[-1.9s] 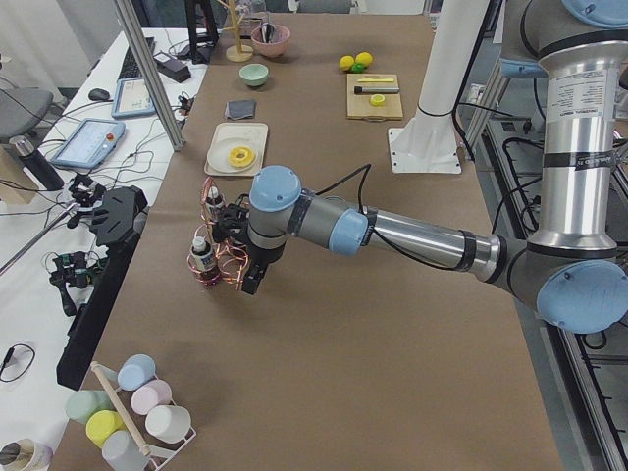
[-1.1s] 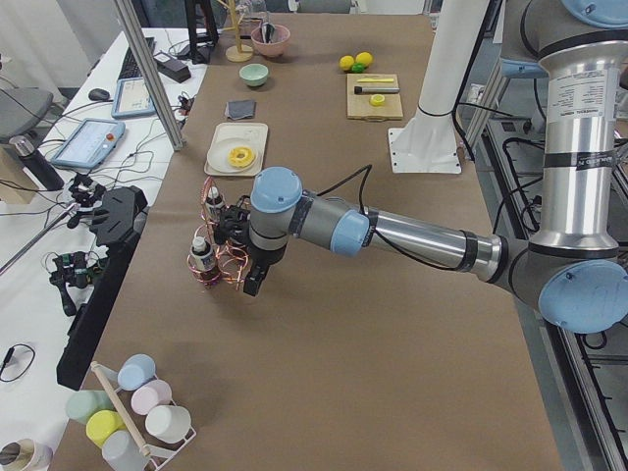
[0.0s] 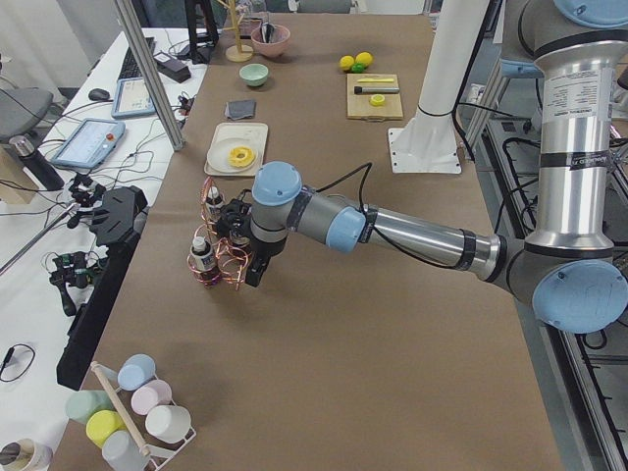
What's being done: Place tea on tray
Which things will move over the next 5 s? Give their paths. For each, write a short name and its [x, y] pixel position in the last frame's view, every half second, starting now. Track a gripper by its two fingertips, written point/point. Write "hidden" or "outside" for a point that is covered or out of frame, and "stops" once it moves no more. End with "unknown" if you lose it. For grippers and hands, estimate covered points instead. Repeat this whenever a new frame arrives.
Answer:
dark tea bottle with white cap: [239, 235] [239, 235] [239, 235] [239, 235] [239, 235] [239, 235] [243, 224] [246, 213] [257, 192] [275, 164] [294, 136]
robot's left gripper: [255, 286]/[269, 256] [258, 264]/[272, 239] [247, 239]/[262, 216] [233, 229]/[247, 207] [232, 224]/[245, 205] [236, 222]/[241, 214] [230, 216]/[235, 209] [233, 198]/[238, 190] [256, 158]/[259, 150] [278, 120]/[279, 113] [297, 109]/[297, 103]

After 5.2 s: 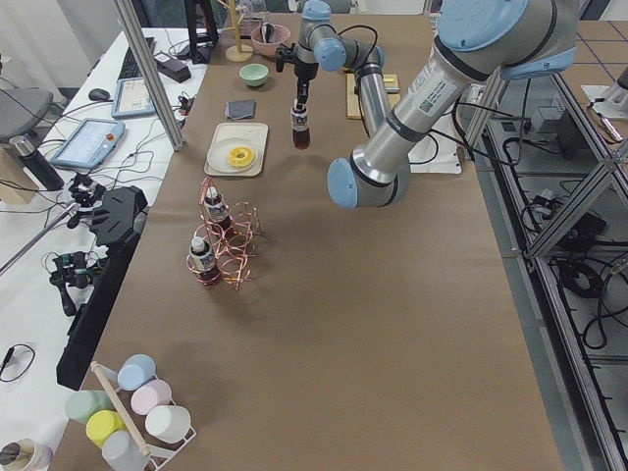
robot's left gripper: [300, 111]/[300, 105] [304, 116]/[304, 110] [306, 116]/[306, 111] [307, 116]/[307, 109] [302, 119]/[303, 105] [289, 137]/[290, 120] [274, 155]/[278, 136] [264, 181]/[270, 159] [263, 198]/[271, 176] stops
robot's right gripper: outside outside [302, 1]/outside [302, 1]/outside [298, 2]/outside [293, 14]/[291, 8] [296, 46]/[297, 40] [309, 78]/[311, 70] [309, 100]/[311, 90] [305, 112]/[307, 102] [306, 114]/[307, 110]

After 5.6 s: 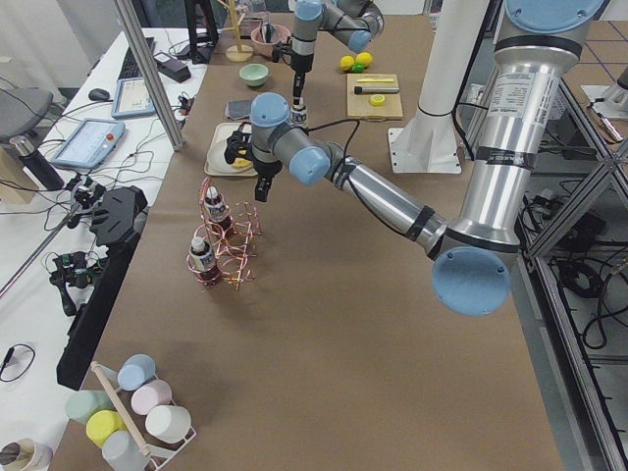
dark tea bottle with white cap: [299, 123] [252, 112] [237, 110] stops
robot's left gripper: [263, 200]/[271, 177] [263, 198]/[271, 176] [263, 197]/[271, 175] [263, 197]/[271, 174] [261, 196]/[268, 173] [262, 205]/[270, 182] [271, 237]/[280, 212] [279, 271]/[286, 242] [280, 294]/[289, 262] [279, 300]/[288, 268] [274, 297]/[284, 266]
robot's right gripper: [286, 101]/[287, 96] [239, 91]/[241, 86] [231, 95]/[233, 90] [231, 96]/[234, 91] [227, 63]/[233, 55] [253, 27]/[255, 22] [284, 11]/[283, 5] [295, 6]/outside stops

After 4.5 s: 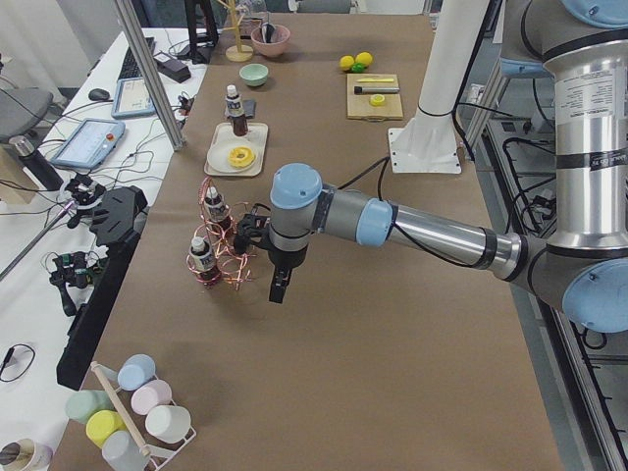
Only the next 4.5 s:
robot's left gripper: [278, 300]/[288, 268] [274, 297]/[284, 265] [266, 288]/[278, 257] [261, 279]/[273, 249] [262, 276]/[272, 246] [263, 272]/[273, 242] [266, 267]/[276, 237] stops

